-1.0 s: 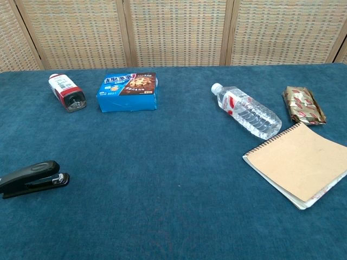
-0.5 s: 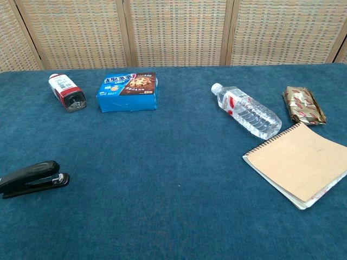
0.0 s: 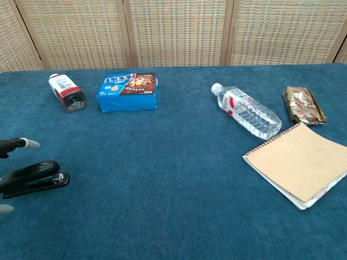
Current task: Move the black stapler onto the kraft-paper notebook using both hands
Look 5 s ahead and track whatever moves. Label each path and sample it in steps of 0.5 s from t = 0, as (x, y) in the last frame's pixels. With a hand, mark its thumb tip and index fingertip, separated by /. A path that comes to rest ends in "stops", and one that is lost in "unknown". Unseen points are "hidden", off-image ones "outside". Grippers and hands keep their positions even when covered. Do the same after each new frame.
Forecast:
black stapler: (34, 179) (33, 182) (42, 154) (129, 131) (171, 148) (179, 153) stops
left robot hand: (12, 209)/(39, 146) (41, 188)/(40, 169) (51, 161)/(49, 142) (136, 138)/(138, 120) (177, 155)/(181, 137) (187, 155)/(210, 102) (54, 89)/(72, 27) outside outside outside outside
right robot hand: outside outside outside outside outside outside outside outside (256, 120)/(226, 71) (187, 141)/(167, 99) (180, 160)/(163, 122)

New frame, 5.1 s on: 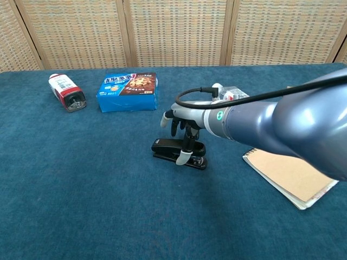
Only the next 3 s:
black stapler: (179, 153) (173, 145) (194, 122) (267, 134) (302, 152) (301, 159) (300, 160)
right robot hand: (178, 164)/(163, 126) (168, 148)/(164, 133) (189, 128)/(179, 109) (266, 141)/(250, 128) (304, 158)/(285, 149) (311, 162)/(275, 147) (333, 143)/(288, 123)

